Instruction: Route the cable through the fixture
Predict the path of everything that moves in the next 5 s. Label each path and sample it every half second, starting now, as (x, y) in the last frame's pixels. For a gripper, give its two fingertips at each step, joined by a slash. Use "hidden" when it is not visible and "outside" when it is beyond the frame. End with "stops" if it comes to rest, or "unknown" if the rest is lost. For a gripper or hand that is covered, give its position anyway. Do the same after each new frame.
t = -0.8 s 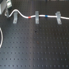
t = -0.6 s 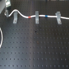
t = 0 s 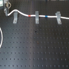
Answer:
white cable with colored bands: (29, 16) (29, 16) (30, 20) (30, 21) (31, 21) (31, 22) (31, 22) (32, 22) (32, 22) (32, 22) (31, 22)
robot gripper: (7, 16)/(8, 15) (5, 12)/(7, 11) (7, 13)/(9, 12) (9, 10)/(11, 9) (11, 7)/(13, 6) (13, 7)/(14, 6) (13, 9)/(14, 8) (13, 10)/(14, 9) (13, 13)/(14, 11) (13, 14)/(13, 13) (12, 15)/(12, 13)

